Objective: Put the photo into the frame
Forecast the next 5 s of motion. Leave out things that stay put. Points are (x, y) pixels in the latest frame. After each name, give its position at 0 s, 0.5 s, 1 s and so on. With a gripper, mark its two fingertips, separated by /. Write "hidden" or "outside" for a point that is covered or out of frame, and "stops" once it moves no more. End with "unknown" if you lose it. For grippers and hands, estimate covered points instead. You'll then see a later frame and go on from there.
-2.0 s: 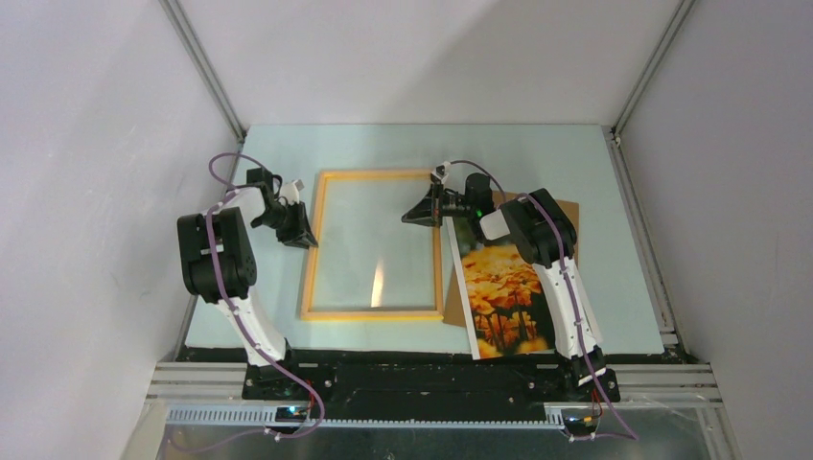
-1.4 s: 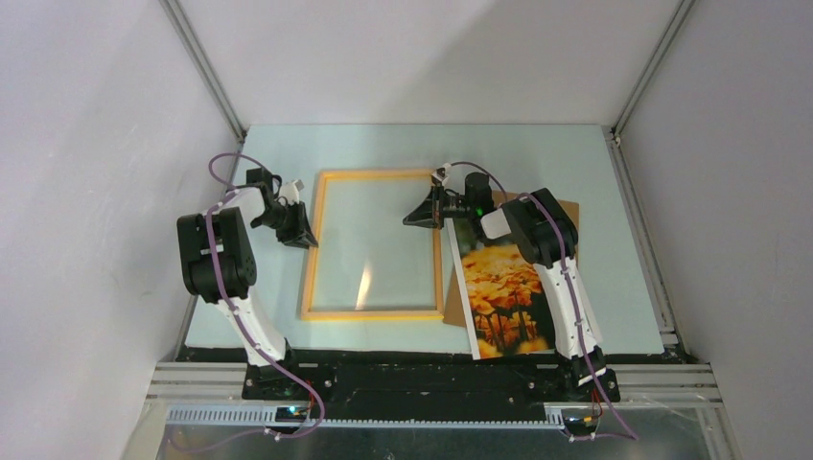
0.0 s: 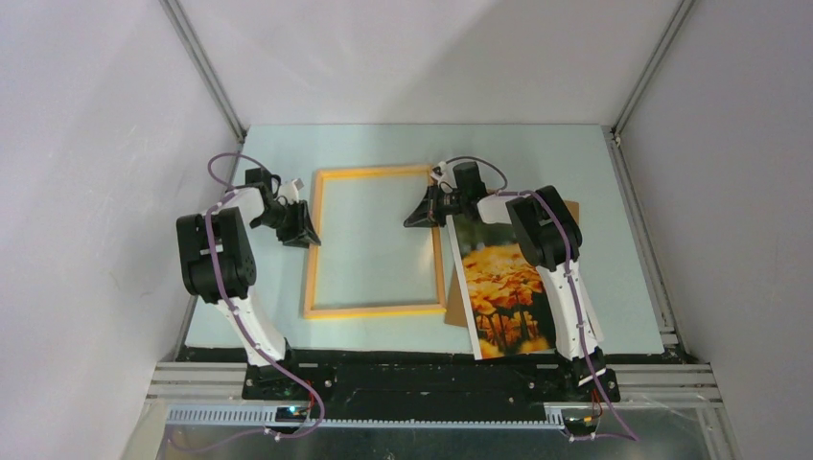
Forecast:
robot's left gripper: (312, 246)/(320, 243) (311, 246)/(325, 242) (300, 233)/(322, 228) (345, 212)/(366, 216) (372, 227)/(392, 232) (376, 233)/(395, 238) stops
robot's right gripper: (404, 225)/(404, 225) (404, 225)/(404, 225) (405, 225)/(405, 225) (405, 225)/(405, 225) (405, 225)/(405, 225) (405, 225)/(405, 225) (405, 225)/(406, 225) (403, 222)/(408, 225) (413, 217)/(419, 220) (427, 209)/(434, 213) (430, 199)/(442, 202)

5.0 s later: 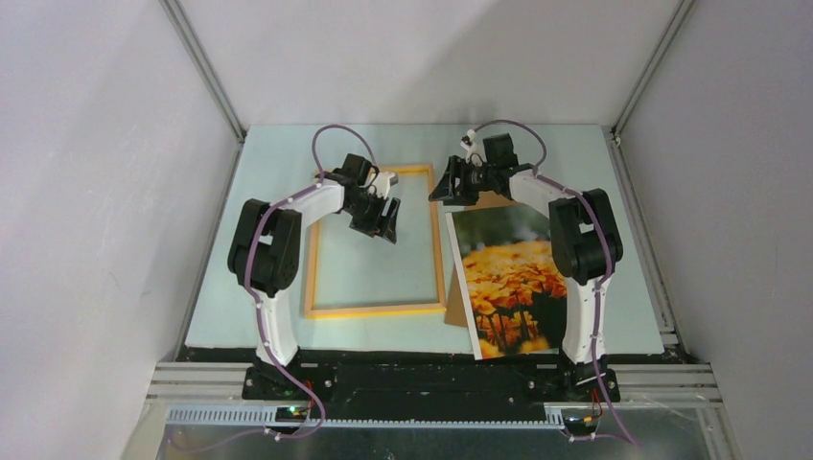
robot's left gripper: (375, 235)/(395, 241) (368, 224)/(393, 233) (336, 222)/(366, 236) (327, 208)/(359, 223) (387, 223)/(412, 240) (446, 252)/(470, 265) (450, 265)/(476, 274) (449, 257)/(476, 266) (454, 251)/(482, 260) stops
robot's right gripper: (430, 199)/(443, 203) (433, 204)/(452, 200) (460, 222)/(481, 212) (512, 224)/(538, 217) (548, 240)/(577, 239) (572, 252)/(600, 256) (570, 262)/(596, 267) (566, 268)/(590, 272) (562, 269)/(583, 272) (559, 261)/(570, 264) (561, 258)/(567, 260)

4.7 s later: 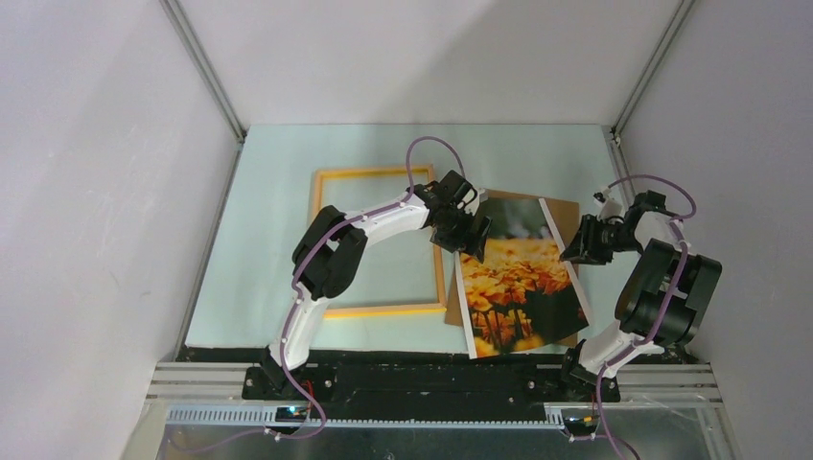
orange flower photo with white back: (514, 273) (517, 274) (522, 273) (527, 264) (531, 255) (529, 224) (524, 186) (519, 147) (514, 186) (509, 206) (498, 216)
robot's left gripper: (455, 251)/(482, 261) (455, 250)/(481, 260) (455, 250)/(482, 261) (456, 251)/(482, 261) (452, 245)/(478, 255) (427, 202)/(453, 211) (422, 181)/(448, 192) (428, 166)/(452, 170) (425, 179)/(445, 162) (421, 203)/(436, 178) (417, 207)/(430, 181)
robot's right gripper: (561, 257)/(568, 259) (563, 263)/(568, 266) (561, 257)/(564, 260) (554, 257)/(555, 259) (561, 244)/(561, 244) (559, 214)/(559, 214) (550, 152)/(550, 152) (533, 142)/(533, 142) (493, 185)/(493, 185) (463, 206)/(463, 206) (451, 212)/(451, 211)

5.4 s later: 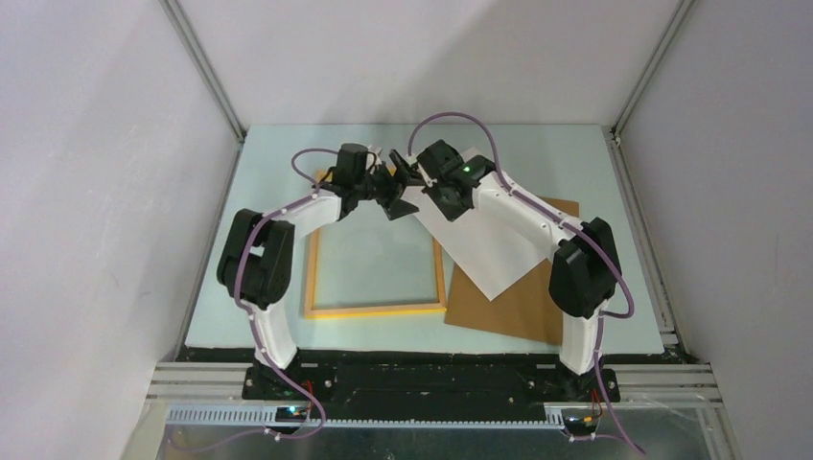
orange flower photo with white back: (489, 221) (489, 222) (489, 222) (489, 222) (488, 222) (487, 222) (484, 225) (483, 227) (481, 229) stops
robot's left gripper: (418, 207)/(432, 183) (411, 228)/(429, 207) (413, 231)/(434, 214) (418, 231)/(440, 214) (423, 225)/(444, 209) (424, 226)/(445, 210) (423, 225)/(445, 209) (420, 215)/(442, 200) stops
robot's right gripper: (456, 212)/(457, 212) (493, 194)/(508, 191) (506, 192)/(526, 194) (511, 181)/(530, 185) (505, 180)/(522, 185) (501, 185)/(514, 191) (503, 192)/(515, 198) (504, 198)/(517, 204) (505, 207)/(518, 213) (505, 213)/(520, 219) (502, 216)/(517, 220)

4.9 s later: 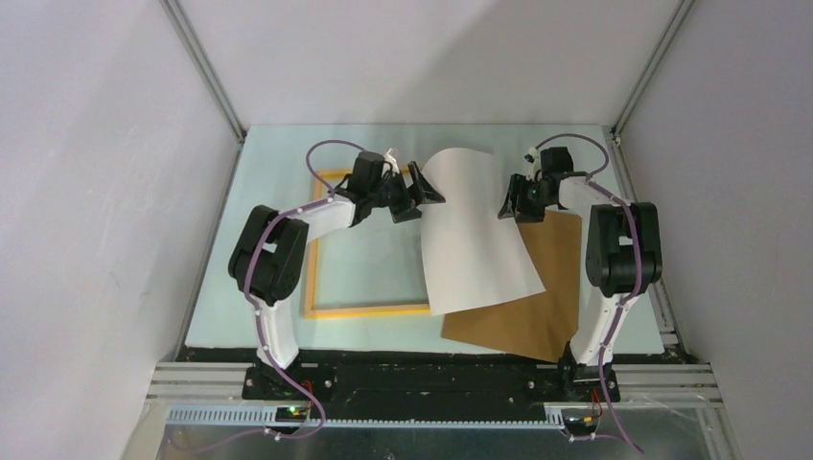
orange flower photo with white back: (475, 231) (480, 231) (483, 235) (483, 238) (489, 242) (490, 240) (476, 235) (434, 236) (396, 248) (370, 240) (371, 235)
robot's left gripper: (424, 214)/(444, 200) (425, 212)/(444, 198) (424, 210)/(442, 197) (426, 208)/(443, 195) (429, 219)/(441, 209) (439, 211)/(441, 209) (434, 211)/(434, 211) (383, 202)/(383, 202) (351, 216)/(351, 216) (325, 206)/(325, 206) (329, 203)/(329, 203)
robot's right gripper: (501, 216)/(516, 220) (507, 216)/(522, 220) (510, 217)/(525, 220) (508, 217)/(523, 221) (506, 218)/(520, 222) (505, 218)/(519, 222) (505, 212)/(522, 218) (509, 201)/(528, 210) stops

